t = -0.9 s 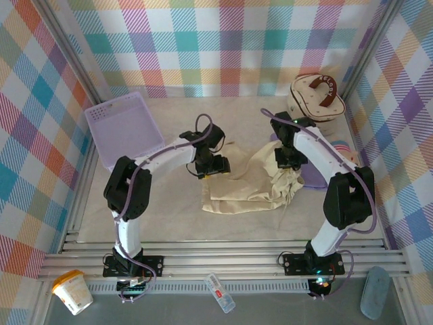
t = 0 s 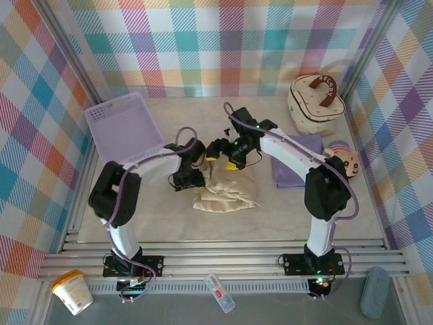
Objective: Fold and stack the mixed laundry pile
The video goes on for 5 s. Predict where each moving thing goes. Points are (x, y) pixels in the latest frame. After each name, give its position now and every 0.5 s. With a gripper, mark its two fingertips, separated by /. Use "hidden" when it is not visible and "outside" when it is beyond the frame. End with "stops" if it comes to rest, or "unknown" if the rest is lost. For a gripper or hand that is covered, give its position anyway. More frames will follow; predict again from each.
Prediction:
beige drawstring shorts: (225, 179) (223, 177) (223, 177) (221, 171) (221, 162) (224, 160) (225, 160) (225, 160) (225, 160) (245, 144) (273, 141)
robot's left gripper: (185, 189)/(198, 186) (173, 178)/(182, 175) (213, 172)/(213, 172) (219, 163)/(223, 162) (220, 142)/(230, 140) (211, 189)/(215, 188) (196, 165)/(218, 158) (188, 173)/(207, 164) (198, 172)/(206, 169) (221, 152)/(222, 151) (270, 142)/(271, 142)
robot's right gripper: (209, 158)/(226, 166) (229, 150)/(240, 156) (237, 176)/(238, 176) (236, 186)/(239, 188) (242, 167)/(246, 169) (251, 167)/(253, 169) (245, 145)/(262, 154) (242, 154)/(261, 159) (237, 159)/(244, 160) (254, 149)/(255, 150) (303, 134)/(304, 135)

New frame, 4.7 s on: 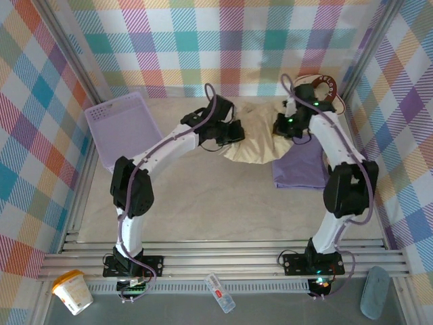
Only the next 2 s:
beige drawstring shorts: (258, 133) (283, 147) (302, 157) stops
robot's left gripper: (242, 138)/(243, 138) (279, 153)/(280, 153) (258, 161)/(279, 158) (170, 150)/(195, 148) (132, 178)/(156, 176)
robot's right gripper: (274, 133)/(275, 133) (315, 144)/(316, 144) (314, 146)/(337, 155) (291, 157)/(312, 163) (282, 160)/(305, 159)

